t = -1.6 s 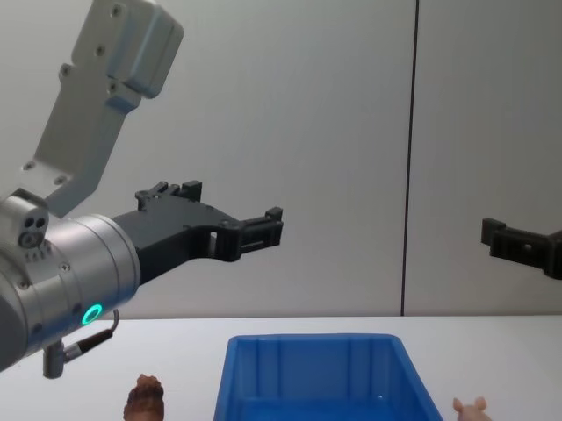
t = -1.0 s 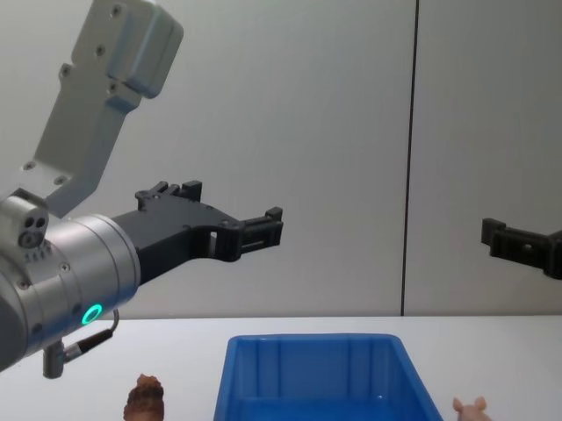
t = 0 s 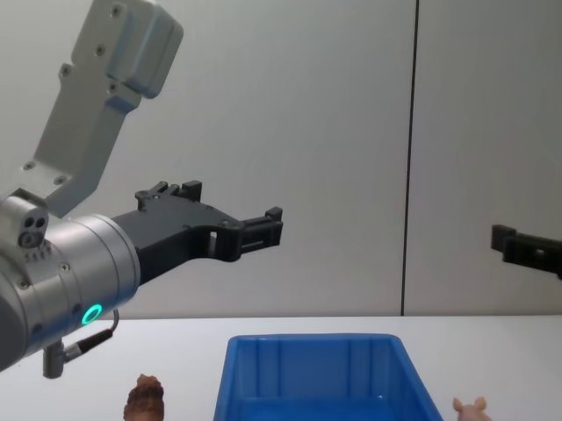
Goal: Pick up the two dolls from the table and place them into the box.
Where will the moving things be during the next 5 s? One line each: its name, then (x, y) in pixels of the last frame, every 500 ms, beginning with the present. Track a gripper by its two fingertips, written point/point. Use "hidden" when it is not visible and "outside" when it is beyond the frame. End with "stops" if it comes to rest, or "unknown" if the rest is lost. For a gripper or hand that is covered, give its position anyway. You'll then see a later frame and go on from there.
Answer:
blue toy: hidden hidden hidden hidden hidden hidden (547, 370) (503, 374) (430, 380) (356, 387) hidden
right gripper: (497, 238)/(560, 219) outside outside outside outside outside (543, 367)/(560, 355) (499, 360)/(521, 348) (426, 349)/(452, 335) (352, 338)/(383, 323) (340, 335)/(381, 318)

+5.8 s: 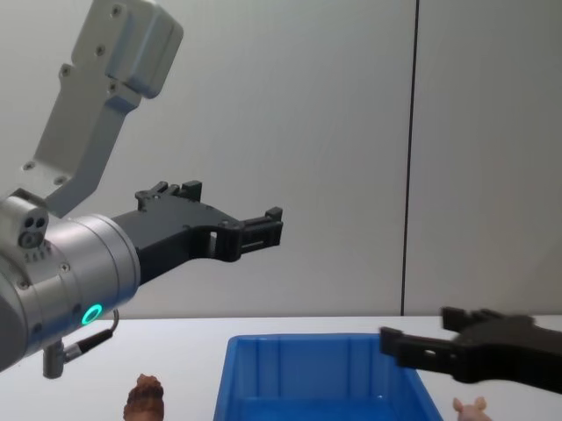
pink pig figurine: (473, 413) (473, 413) (473, 413) (473, 413) (473, 413) (473, 396) (473, 354) (463, 329) (409, 374) (355, 418) (342, 419)
right gripper: (385, 340)/(447, 319) (426, 371)/(488, 350) (466, 402)/(529, 380) (490, 419)/(554, 416) outside outside outside (458, 338)/(491, 325) (401, 329)/(445, 312) (343, 321)/(399, 299) (362, 318)/(428, 292)

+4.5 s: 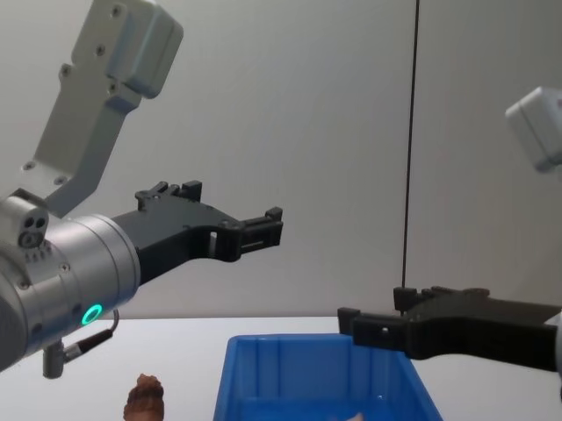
brown lion figurine: (144, 403) (144, 403) (144, 403) (144, 403) (144, 403) (144, 403) (144, 403) (144, 403) (141, 404) (146, 403) (140, 353)
pink pig figurine: (355, 418) (342, 419) stops
left gripper: (195, 193)/(277, 221) (195, 193)/(277, 221) (195, 193)/(277, 221) (171, 218)/(255, 244) (125, 278)/(213, 299) (94, 341)/(184, 362) (85, 389)/(172, 408) (88, 410)/(172, 419) (96, 419)/(164, 419) (100, 419)/(140, 419) (109, 375)/(145, 387)
right gripper: (343, 321)/(399, 299) (362, 318)/(428, 292) (433, 321)/(497, 296) (460, 322)/(522, 297) (468, 322)/(531, 297) (473, 322)/(535, 297) stops

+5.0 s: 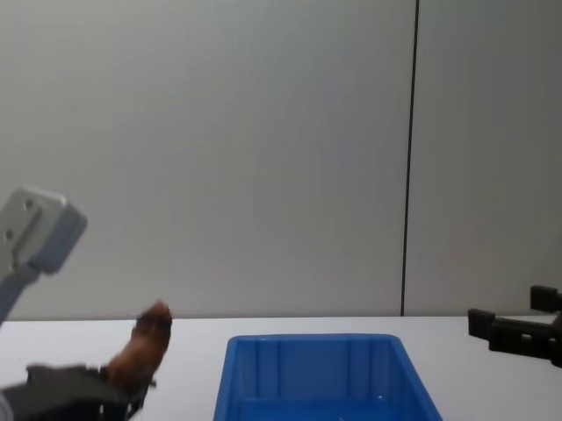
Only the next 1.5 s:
brown lion figurine: (140, 353) (183, 263) (256, 276) (322, 385)
left gripper: (109, 375)/(145, 387) (153, 287)/(189, 298) (217, 276)/(254, 290) (249, 289)/(299, 309)

